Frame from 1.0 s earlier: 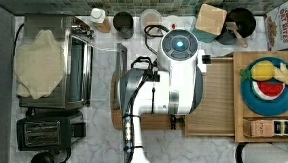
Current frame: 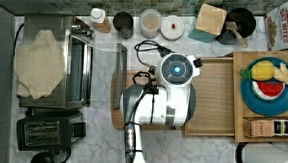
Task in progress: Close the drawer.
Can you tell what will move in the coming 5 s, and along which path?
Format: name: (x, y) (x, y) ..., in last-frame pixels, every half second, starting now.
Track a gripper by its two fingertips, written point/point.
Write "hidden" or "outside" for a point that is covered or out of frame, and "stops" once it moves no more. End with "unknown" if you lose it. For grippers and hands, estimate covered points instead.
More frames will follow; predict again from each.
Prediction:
wooden drawer with black handle: (210, 96) (210, 96) (210, 96) (210, 96) (211, 96) (214, 96) (226, 96) (248, 96) (259, 96) stops
gripper: (167, 78)/(163, 76) (162, 85)/(158, 85) (161, 85)/(158, 84) (160, 91)/(157, 91) (166, 92)/(163, 92) (176, 93)/(172, 93) (184, 92)/(181, 93) (211, 93)/(208, 94) (220, 93)/(217, 93) stops

